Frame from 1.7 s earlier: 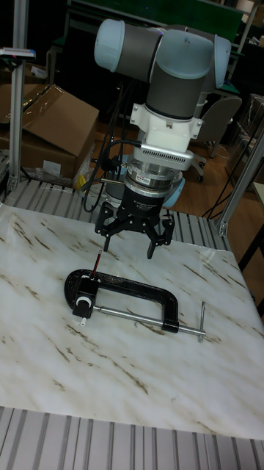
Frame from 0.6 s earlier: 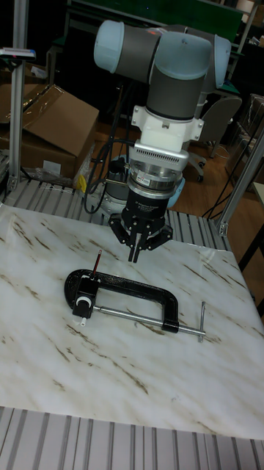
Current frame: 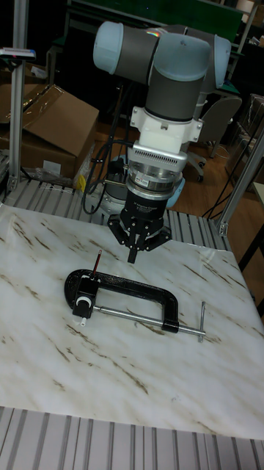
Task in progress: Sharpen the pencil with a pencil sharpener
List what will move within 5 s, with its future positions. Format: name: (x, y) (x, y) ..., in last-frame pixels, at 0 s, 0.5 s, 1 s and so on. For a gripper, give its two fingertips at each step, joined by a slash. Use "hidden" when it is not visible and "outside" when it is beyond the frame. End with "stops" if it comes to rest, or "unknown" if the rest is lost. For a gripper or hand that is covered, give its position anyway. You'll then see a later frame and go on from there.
black two-finger gripper: (129, 262)/(132, 263) (126, 261)/(130, 262) (124, 260)/(127, 261) (122, 261)/(125, 261) (120, 263)/(124, 264) (119, 265)/(122, 266) (113, 277)/(117, 277) (108, 288)/(111, 289) (101, 297)/(104, 298) (90, 306)/(97, 307) (78, 314)/(90, 316)

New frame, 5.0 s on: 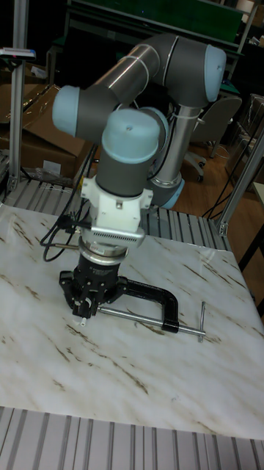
black two-finger gripper: (78, 314)/(90, 316) (77, 319)/(90, 320) (77, 324)/(90, 325) (76, 327)/(89, 328) (77, 327)/(89, 328) (77, 327)/(88, 328) (79, 328)/(88, 328) (79, 328)/(88, 328) (77, 328)/(85, 328) (75, 327)/(83, 328) (72, 326)/(80, 327)

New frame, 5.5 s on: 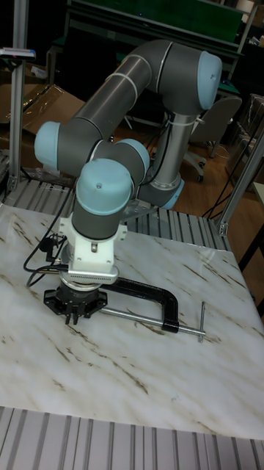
black pencil sharpener with crank: (85, 298) (85, 297) (85, 295) (85, 294) (86, 296) (86, 298) (85, 299) (85, 304) (85, 307) (85, 307) (83, 305)
black two-finger gripper: (67, 324)/(75, 324) (66, 320)/(74, 321) (66, 318)/(74, 318) (67, 318)/(75, 318) (68, 321)/(76, 321) (68, 323)/(77, 323) (69, 326)/(77, 326) (69, 331)/(77, 331) (69, 334)/(77, 334) (68, 334)/(76, 334) (63, 330)/(72, 330)

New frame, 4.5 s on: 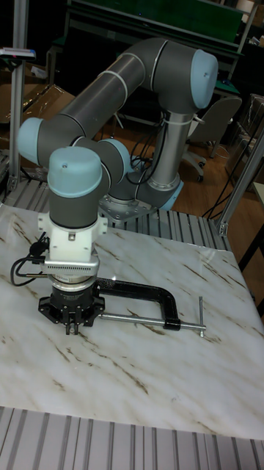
black pencil sharpener with crank: (85, 307) (83, 305) (81, 303) (80, 302) (80, 302) (80, 302) (80, 302) (80, 303) (80, 304) (80, 305) (79, 307)
black C-clamp: (131, 302) (130, 303) (128, 303) (127, 304) (127, 304) (127, 304) (127, 304) (127, 304) stops
black two-finger gripper: (68, 334)/(76, 334) (63, 330)/(72, 330) (58, 326)/(67, 326) (55, 322)/(64, 323) (55, 318)/(64, 319) (56, 313)/(64, 315) (61, 310)/(70, 312) (71, 312)/(81, 314) (79, 317)/(89, 319) (84, 324)/(94, 326) (82, 330)/(91, 332)

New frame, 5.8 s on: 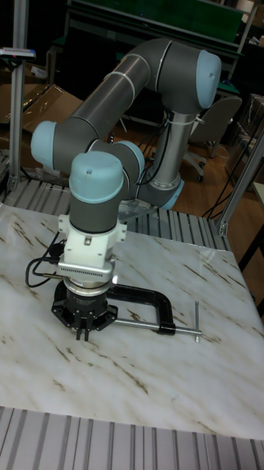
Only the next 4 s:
black two-finger gripper: (78, 339)/(87, 341) (75, 340)/(83, 341) (72, 340)/(80, 341) (69, 339)/(78, 340) (66, 338)/(75, 339) (63, 336)/(73, 338) (63, 336)/(71, 337) (63, 335)/(68, 337) (62, 335)/(66, 336)

